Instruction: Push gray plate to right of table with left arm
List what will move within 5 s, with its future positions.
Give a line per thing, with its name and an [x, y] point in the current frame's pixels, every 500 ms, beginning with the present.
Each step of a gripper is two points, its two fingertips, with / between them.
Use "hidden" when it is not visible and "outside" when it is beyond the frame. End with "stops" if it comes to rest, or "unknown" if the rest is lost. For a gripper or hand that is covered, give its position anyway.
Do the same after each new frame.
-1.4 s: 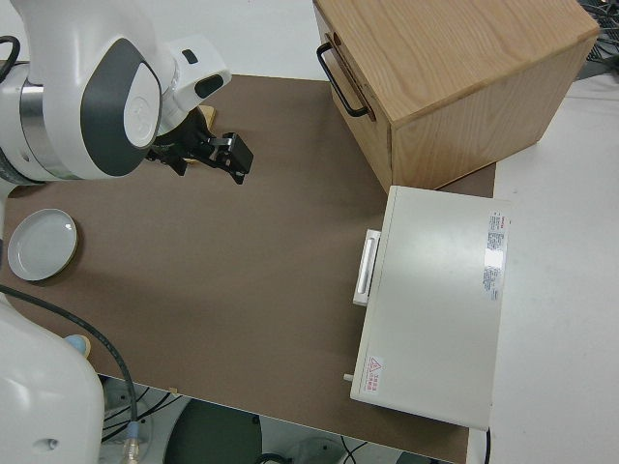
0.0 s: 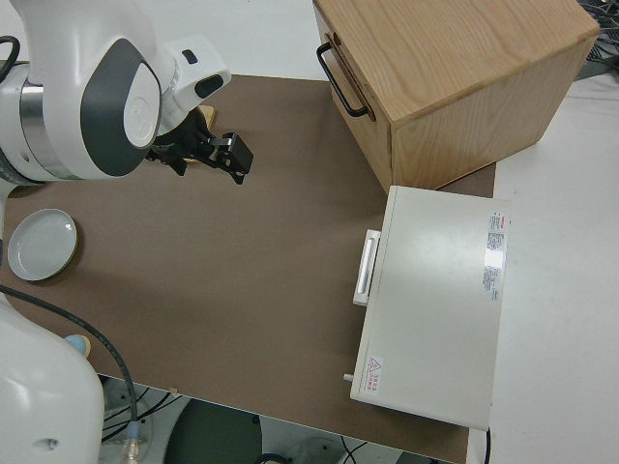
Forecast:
gray plate: [43, 245] [43, 245] [43, 245] [43, 245] [43, 245] [43, 245] [43, 245] [43, 244] [45, 243] [64, 241] [89, 248]
left gripper: outside outside outside outside outside [16, 237]/[6, 247] [23, 245]/[18, 248] [22, 244]/[18, 248] [23, 244]/[20, 248] [39, 248]/[36, 252] [63, 255]/[60, 259]

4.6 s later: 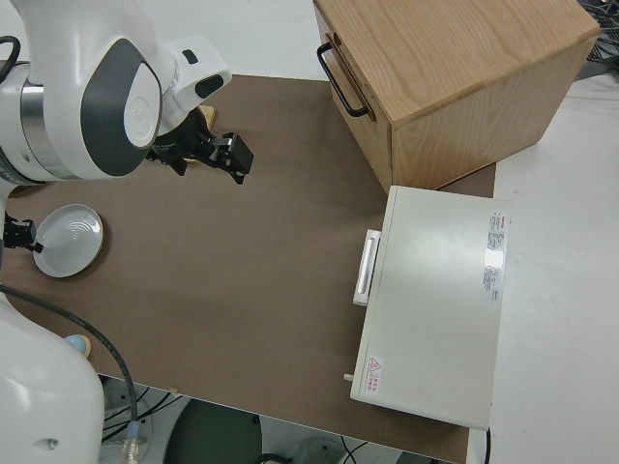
gray plate: [68, 241] [94, 249] [121, 258] [147, 266] [168, 269] [184, 270] [200, 271] stops
left gripper: [43, 248]/[40, 252] [68, 257]/[65, 261] [93, 265]/[91, 269] [118, 273]/[116, 278] [138, 276]/[136, 280] [158, 275]/[156, 279] [178, 274]/[176, 279] [140, 251]/[126, 260] [94, 225]/[65, 239] outside outside

